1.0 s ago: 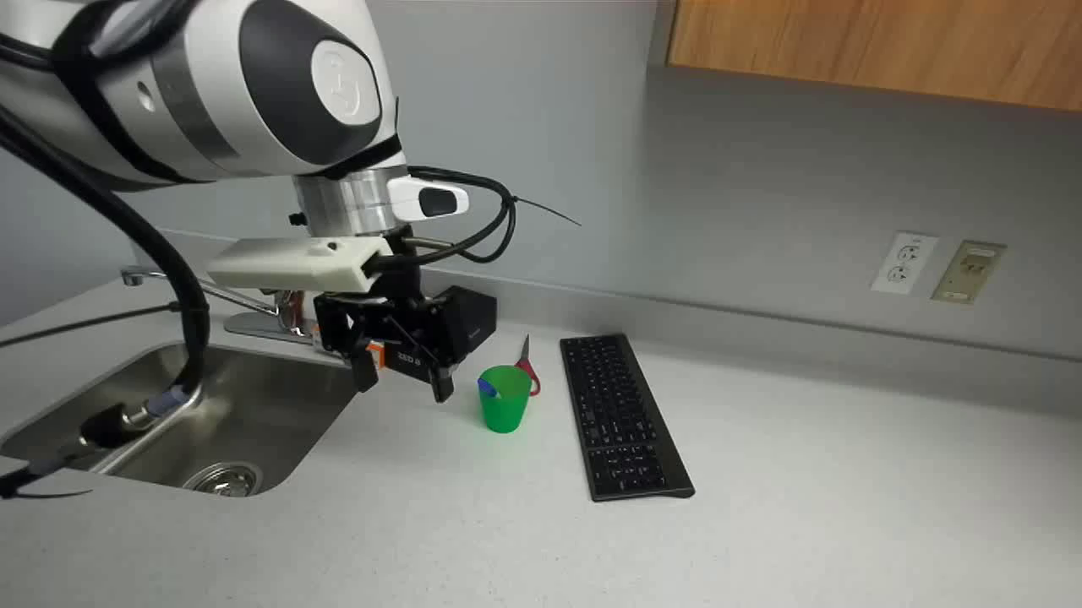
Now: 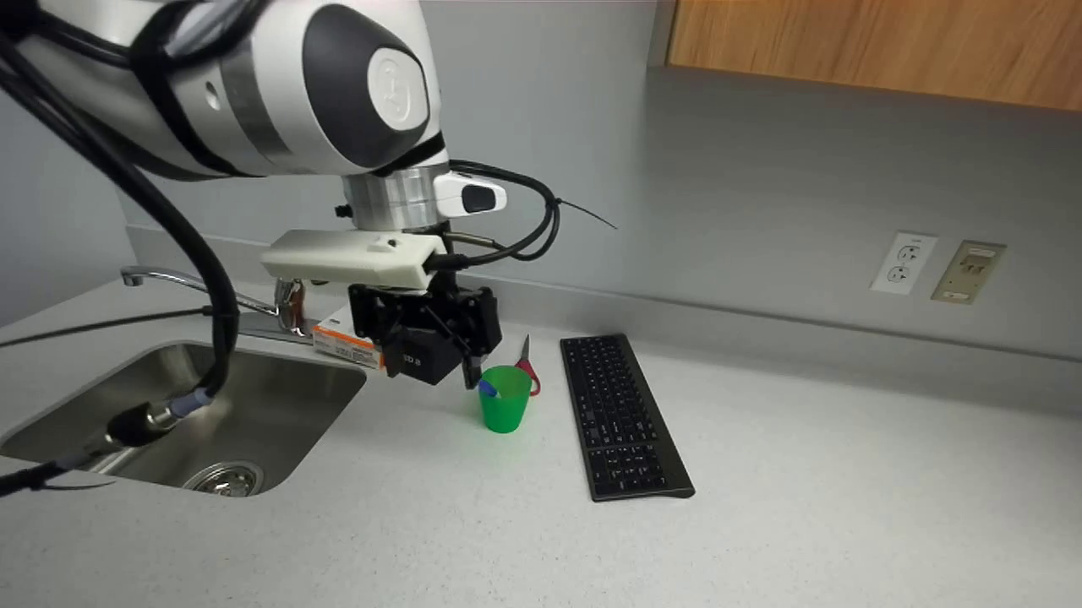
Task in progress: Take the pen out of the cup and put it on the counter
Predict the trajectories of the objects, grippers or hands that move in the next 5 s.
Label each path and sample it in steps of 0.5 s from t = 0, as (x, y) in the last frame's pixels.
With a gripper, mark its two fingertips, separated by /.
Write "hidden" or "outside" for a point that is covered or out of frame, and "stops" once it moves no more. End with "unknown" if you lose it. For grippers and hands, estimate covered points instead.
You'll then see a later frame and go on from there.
blue-capped pen: (497, 402) (497, 402) (497, 402) (497, 402) (497, 402) (499, 402) (505, 383) (464, 372) (415, 362) (406, 377) (411, 401)
black two-finger gripper: (392, 375)/(472, 387) (428, 356)/(501, 368) (435, 355)/(505, 367) (438, 372)/(504, 388) (452, 380)/(508, 393) (480, 388)/(499, 393) (491, 374)/(503, 377) (448, 374)/(461, 376) (397, 376)/(412, 378) (379, 386)/(409, 387) (372, 400)/(423, 399)

